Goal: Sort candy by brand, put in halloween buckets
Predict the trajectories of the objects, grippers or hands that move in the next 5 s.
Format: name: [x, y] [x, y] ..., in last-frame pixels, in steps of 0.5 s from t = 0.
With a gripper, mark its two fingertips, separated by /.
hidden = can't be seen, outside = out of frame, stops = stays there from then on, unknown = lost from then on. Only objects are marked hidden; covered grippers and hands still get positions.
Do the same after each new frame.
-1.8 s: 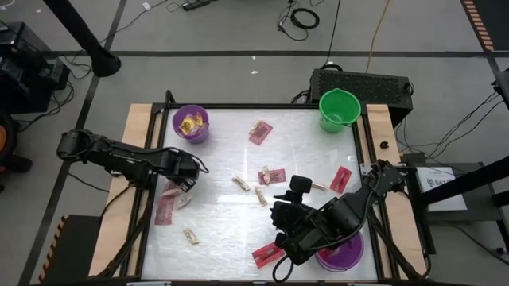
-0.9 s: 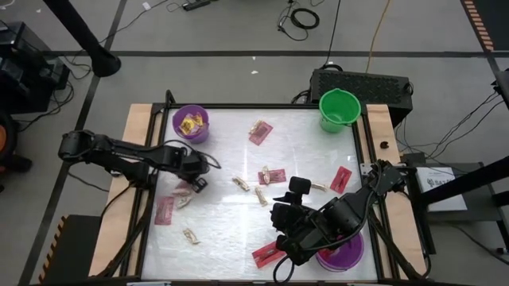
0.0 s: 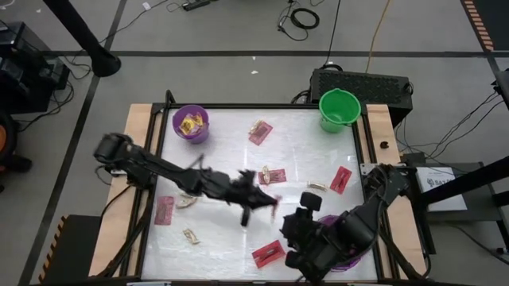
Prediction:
pink candy packet: [275, 208] [316, 249] [328, 245] hidden hidden hidden hidden hidden [329, 241] stops
robot's left gripper: [278, 204]/[278, 204] [315, 246]/[315, 247] [334, 245]/[334, 246] [328, 243]/[327, 246] [322, 231]/[319, 241] [281, 177]/[280, 186] [260, 129]/[263, 136] [250, 136]/[254, 142] [251, 134]/[254, 140] [247, 136]/[249, 141] [244, 135]/[245, 139]
robot's right gripper: [282, 230]/[285, 219] [305, 265]/[307, 253] [307, 269]/[309, 256] [294, 253]/[298, 242] [289, 248]/[294, 237] [287, 247]/[292, 236] [282, 251]/[287, 241] [276, 256]/[281, 246] [273, 253]/[278, 243] [266, 255]/[271, 245] [259, 248]/[264, 237]

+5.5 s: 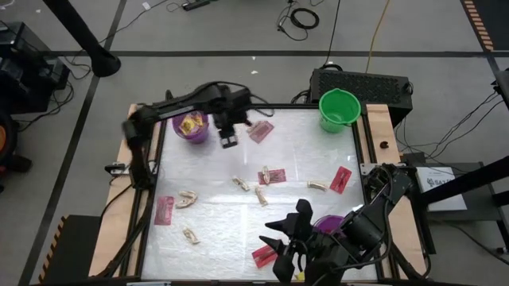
pink candy packet: [164, 211] [164, 211] [164, 211] [164, 211] [166, 211] [182, 208] [258, 210] [305, 241] [324, 238] [325, 238] hidden
robot's left gripper: [226, 130]/[227, 135] [192, 172]/[194, 177] [169, 197]/[172, 202] [167, 199]/[169, 204] [169, 203]/[169, 203] [186, 195]/[186, 195] [257, 199]/[257, 199] [307, 238]/[307, 238] [328, 234]/[328, 235] [327, 226]/[326, 232] [319, 210]/[318, 221]
robot's right gripper: [261, 236]/[265, 225] [261, 209]/[267, 199] [255, 193]/[261, 183] [254, 195]/[259, 185] [255, 203]/[260, 193] [257, 209]/[261, 199] [267, 234]/[271, 223] [288, 254]/[293, 244] [297, 263]/[301, 254] [297, 261]/[302, 251] [297, 259]/[302, 250]

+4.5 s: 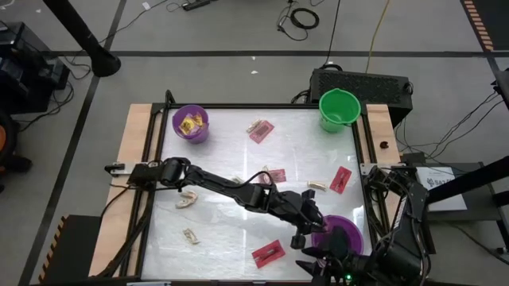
red candy packet: [268, 253] [268, 253] [268, 253] [268, 253] [268, 253] [268, 253] [268, 250] [269, 247] [269, 243] stops
robot's left gripper: [327, 226]/[326, 232] [319, 210]/[318, 221] [283, 208]/[282, 217] [280, 239]/[277, 248] [280, 238]/[278, 248] [274, 244]/[273, 247] [275, 243]/[275, 243] [294, 233]/[294, 233] [310, 241]/[310, 242] [287, 236]/[284, 243] [282, 234]/[277, 246]
robot's right gripper: [297, 261]/[302, 251] [297, 259]/[302, 250] [297, 257]/[302, 247] [298, 250]/[304, 239] [295, 245]/[300, 234] [295, 245]/[300, 235] [296, 248]/[301, 238] stops

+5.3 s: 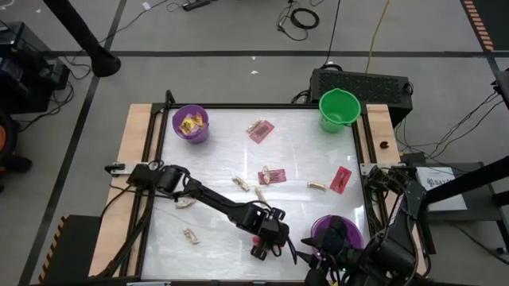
red candy packet: [266, 241] [272, 238] [306, 232] hidden hidden hidden [334, 239] stops
robot's left gripper: [278, 234]/[275, 241] [286, 231]/[286, 231] [322, 227]/[322, 227] [336, 227]/[336, 227] [336, 219]/[336, 221] [336, 217]/[334, 232] [294, 184]/[291, 197] [275, 164]/[275, 175] [276, 169]/[277, 180] [278, 172]/[278, 182] [280, 178]/[280, 179]
robot's right gripper: [297, 251]/[302, 241] [297, 252]/[302, 241] [296, 253]/[301, 243] [293, 252]/[298, 243] [290, 252]/[296, 242] [289, 250]/[295, 241] [290, 250]/[295, 240] [290, 247]/[295, 236] [288, 247]/[293, 237] [285, 250]/[290, 240] [281, 254]/[287, 244]

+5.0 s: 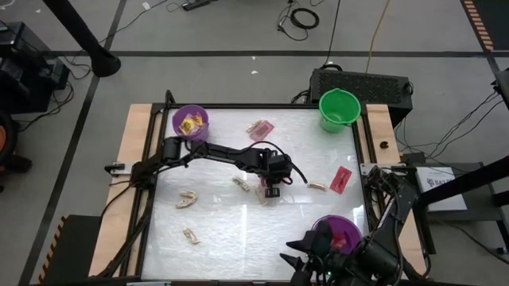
pink candy packet: [272, 178] hidden hidden hidden hidden [323, 240] [324, 240] [326, 240] stops
robot's left gripper: [280, 178]/[280, 179] [289, 197]/[289, 198] [305, 238]/[304, 239] [329, 248]/[329, 248] [340, 240]/[339, 243] [335, 228]/[332, 239] [314, 184]/[311, 195] [273, 137]/[275, 146] [259, 134]/[260, 143] [261, 129]/[261, 137] [256, 114]/[260, 121]
robot's right gripper: [281, 254]/[287, 244] [281, 255]/[286, 245] [281, 254]/[286, 244] [287, 254]/[292, 244] [301, 257]/[307, 248] [306, 255]/[312, 246] [303, 226]/[308, 216] [298, 206]/[301, 195] [315, 175]/[317, 164] [324, 140]/[330, 132] [309, 157]/[312, 150]

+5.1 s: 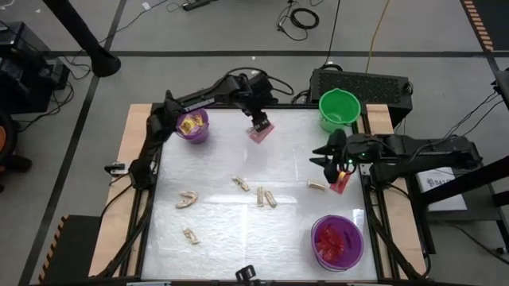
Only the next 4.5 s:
pink candy packet: [261, 132] [262, 129] [263, 128] [263, 128] [260, 130] [258, 132] [255, 134] [278, 152] [306, 177] [313, 191]
robot's left gripper: [259, 113]/[263, 120] [254, 129]/[260, 134] [256, 128]/[261, 133] [256, 129]/[261, 133] [255, 131]/[257, 135] [248, 132]/[249, 135] [247, 139]/[248, 140] [260, 148]/[260, 149] [299, 178]/[299, 179] [309, 194]/[309, 194]
robot's right gripper: [309, 160]/[312, 153] [309, 165]/[311, 157] [309, 164]/[311, 158] [309, 164]/[311, 157] [309, 164]/[311, 157] [309, 164]/[311, 158] [309, 164]/[311, 158] [312, 166]/[315, 160] [322, 161]/[326, 154] [328, 158]/[333, 152]

